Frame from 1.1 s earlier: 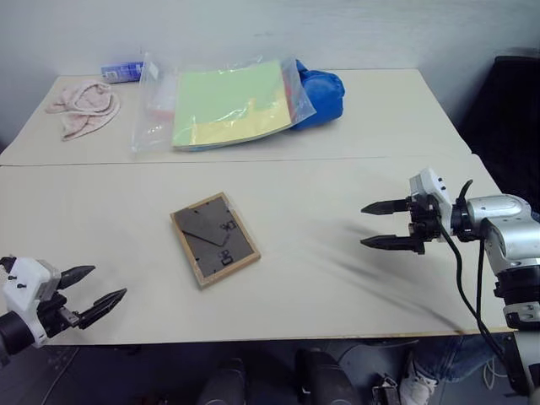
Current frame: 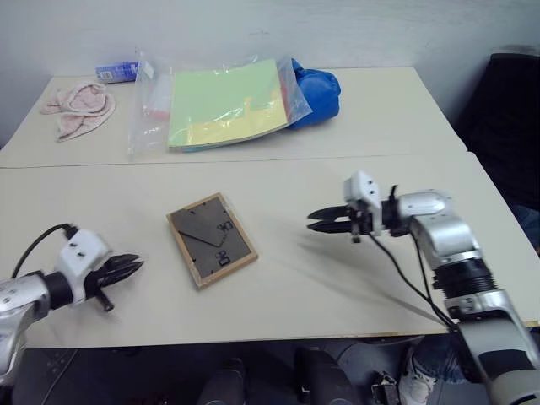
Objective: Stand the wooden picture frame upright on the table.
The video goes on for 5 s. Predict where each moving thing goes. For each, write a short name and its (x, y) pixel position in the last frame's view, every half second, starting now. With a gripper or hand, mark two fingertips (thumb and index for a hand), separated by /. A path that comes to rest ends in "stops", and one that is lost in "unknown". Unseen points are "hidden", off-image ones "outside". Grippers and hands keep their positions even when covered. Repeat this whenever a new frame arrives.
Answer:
wooden picture frame: (214, 239) (226, 233) (232, 231) (237, 229) (238, 226) (254, 219) (267, 213) (267, 209) (267, 207) (268, 205) (273, 197)
left gripper: (139, 256)/(144, 262) (186, 228)/(187, 231) (209, 228)/(207, 232) (230, 240)/(224, 245) (243, 248)/(238, 252) (260, 251)/(253, 255) (271, 249)/(264, 253) (272, 246)/(266, 251) (271, 243)/(265, 247) (270, 243)/(264, 247) (275, 238)/(268, 242)
right gripper: (307, 216)/(306, 226) (272, 238)/(272, 242) (269, 243)/(269, 246) (269, 244)/(269, 246) (270, 245)/(270, 247) (268, 209)/(265, 226) (273, 179)/(268, 208) (281, 175)/(276, 207) (280, 186)/(279, 227) (311, 164)/(310, 203) (277, 172)/(279, 179)

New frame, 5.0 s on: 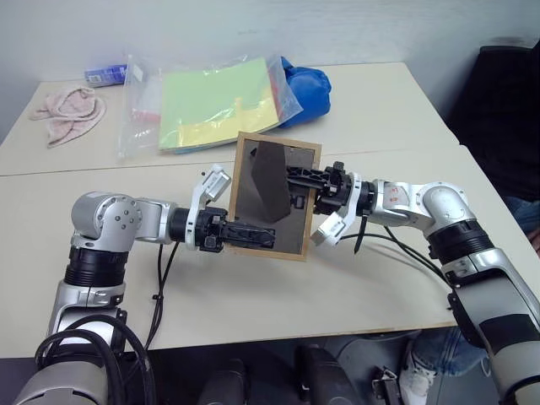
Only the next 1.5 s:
wooden picture frame: (273, 197) (277, 201) (269, 198) (265, 214)
left gripper: (275, 238)/(268, 242) (178, 236)/(173, 217) (188, 245)/(177, 212) (200, 245)/(182, 209)
right gripper: (277, 172)/(279, 179) (285, 175)/(287, 184) (276, 199)/(272, 215) (275, 233)/(265, 253)
human hand: (526, 236)/(531, 245) (509, 230)/(514, 240) (520, 237)/(524, 247) (527, 239)/(531, 248)

